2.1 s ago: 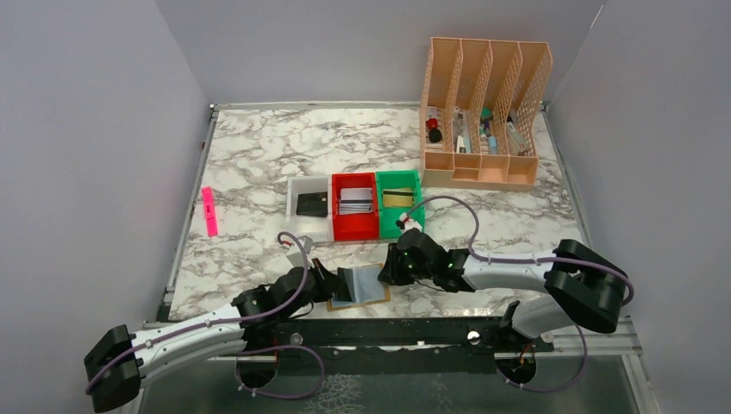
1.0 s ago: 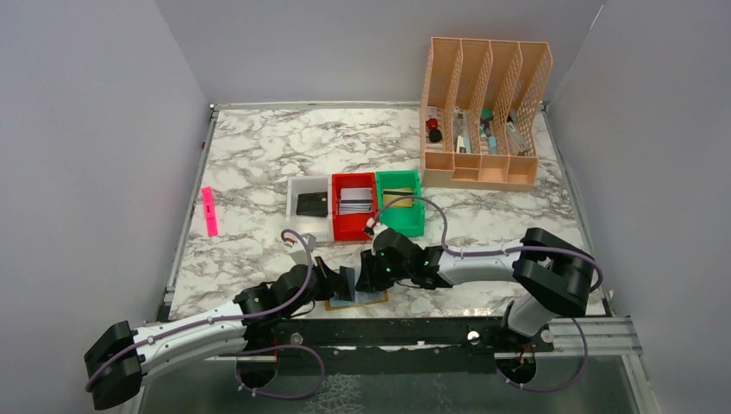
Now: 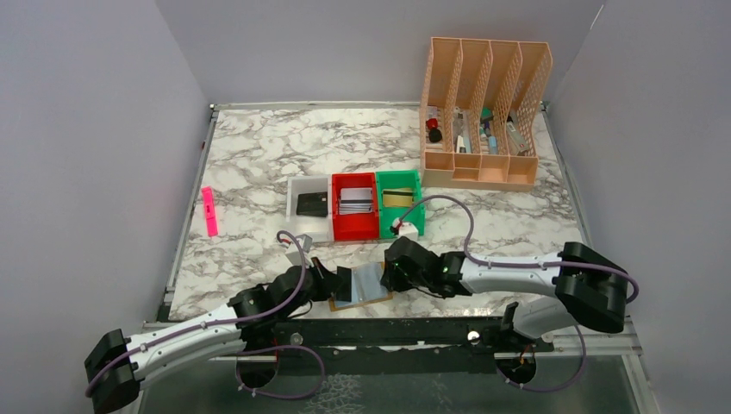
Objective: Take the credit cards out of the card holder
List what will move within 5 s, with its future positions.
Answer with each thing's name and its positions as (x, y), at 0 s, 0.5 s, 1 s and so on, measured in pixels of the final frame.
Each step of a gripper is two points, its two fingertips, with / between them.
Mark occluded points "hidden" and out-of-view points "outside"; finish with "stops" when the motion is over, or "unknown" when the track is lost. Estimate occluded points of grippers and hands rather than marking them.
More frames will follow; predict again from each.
black credit card: (344, 284) (343, 284) (352, 278) (368, 268) (372, 266) (372, 261) (372, 256) (372, 251) (344, 213) (315, 196) hidden
robot's left gripper: (343, 279)/(343, 279) (343, 279)/(343, 279) (349, 273)/(349, 273) (370, 265)/(370, 265) (371, 259)/(371, 259) (373, 260)/(373, 260) (370, 262)/(370, 262) (346, 250)/(364, 250) (295, 261)/(321, 251) (283, 266)/(306, 249) (278, 266)/(299, 247)
robot's right gripper: (382, 280)/(388, 278) (368, 285)/(375, 282) (371, 276)/(389, 270) (387, 266)/(400, 261) (381, 275)/(387, 269) (377, 275)/(379, 272) (376, 272)/(376, 272) (377, 257)/(377, 257) (345, 210)/(345, 210) (318, 194)/(318, 194) (315, 190)/(315, 190)

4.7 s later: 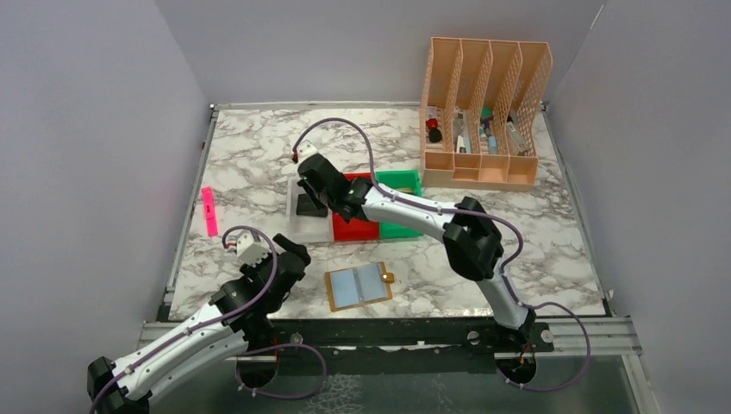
robot's left gripper: (282, 265)/(303, 247) (276, 265)/(296, 246) (274, 265)/(294, 246) (274, 264)/(293, 245) (274, 263)/(293, 244) (288, 259)/(309, 245) (333, 261)/(351, 258) (344, 272)/(357, 271) (343, 276)/(358, 275) (340, 277)/(355, 276) (335, 277)/(350, 275)
robot's right gripper: (314, 191)/(314, 191) (319, 190)/(319, 190) (316, 195)/(319, 191) (311, 201)/(317, 192) (311, 206)/(320, 196) (348, 225)/(360, 218) (378, 275)/(388, 270) (372, 285)/(379, 282) stops

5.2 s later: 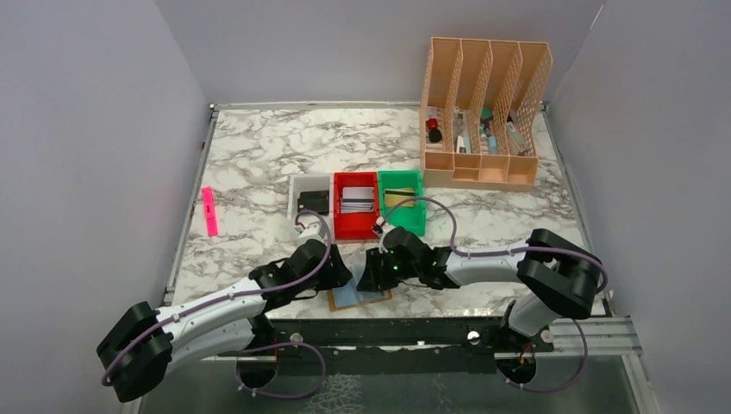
robot's right gripper: (358, 288)/(366, 286) (346, 291)/(353, 288) (367, 284)/(377, 281) (368, 284)/(377, 282) (372, 282)/(383, 279) (372, 286)/(378, 284) (368, 282)/(373, 280) (355, 285)/(360, 283) (351, 290)/(355, 288) (350, 292)/(358, 285) (361, 288)/(375, 282)

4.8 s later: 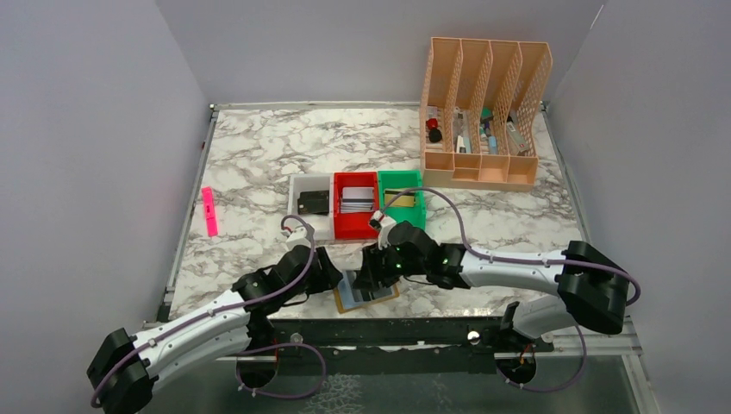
robot's left gripper: (328, 278)/(342, 275) (328, 276)/(341, 274) (344, 282)/(352, 281) (346, 283)/(352, 283) (346, 283)/(351, 283) (345, 284)/(350, 284) (345, 284)/(350, 284) (345, 284)/(350, 284) (347, 284)/(351, 284) (352, 283)/(354, 283) (353, 284)/(354, 284)
robot's right gripper: (354, 286)/(365, 279) (362, 286)/(377, 281) (362, 290)/(372, 287) (360, 291)/(367, 289) (364, 293)/(365, 293) (368, 291)/(368, 291) (364, 292)/(367, 292) (365, 291)/(365, 291) (371, 289)/(371, 289) (366, 292)/(368, 292) (363, 290)/(366, 291)

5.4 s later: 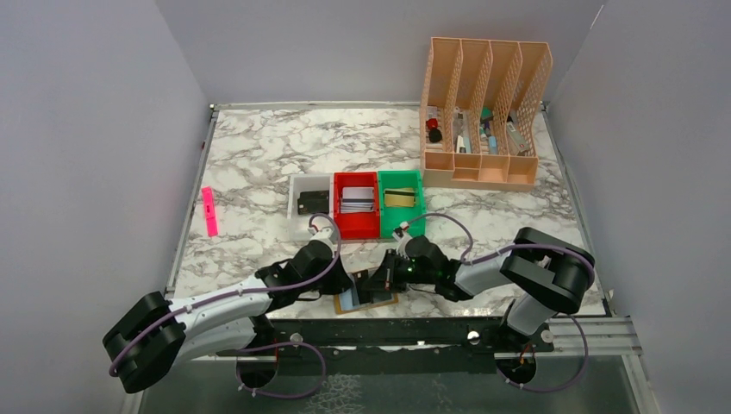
black credit card: (363, 286) (380, 269) (395, 262) (394, 254) (382, 235) (346, 219) (314, 207) (315, 210) (317, 209) stops
robot's left gripper: (352, 284)/(354, 284) (335, 265)/(356, 266) (292, 210)/(322, 204) (283, 206)/(311, 197) (300, 215)/(323, 209) (277, 215)/(303, 202) (246, 233)/(269, 211) (242, 233)/(264, 210) (241, 234)/(263, 211) (243, 233)/(264, 210) (281, 222)/(303, 211)
robot's right gripper: (364, 288)/(364, 288) (380, 267)/(380, 267) (398, 261)/(398, 261) (396, 252)/(396, 252) (386, 237)/(386, 237) (339, 206)/(339, 206) (319, 198)/(319, 198) (321, 197)/(321, 196) (319, 207)/(320, 203) (326, 212)/(327, 209) (364, 232)/(371, 227)

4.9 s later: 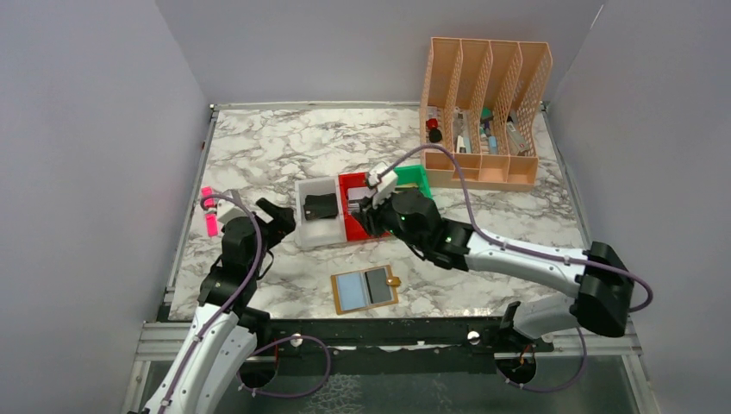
black credit card: (378, 286) (378, 286) (378, 286) (378, 286) (376, 286) (374, 287) (371, 287) (368, 288) (365, 289) stops
robot's left gripper: (269, 224)/(291, 209) (328, 238)/(346, 238) (351, 270)/(367, 272) (359, 280)/(376, 283) (363, 284)/(376, 285) (363, 285)/(370, 286) (362, 286)/(367, 285) (360, 287)/(360, 287) (358, 288)/(358, 288) (352, 289)/(352, 289) (352, 289)/(352, 289)
robot's right gripper: (352, 213)/(359, 207) (381, 278)/(387, 276) (381, 285)/(385, 284) (385, 288)/(390, 287) (387, 288)/(387, 288) (385, 288)/(385, 288) (382, 293)/(382, 293) (379, 292)/(379, 292) (381, 290)/(381, 290) (382, 289)/(383, 289) (367, 289)/(372, 288)

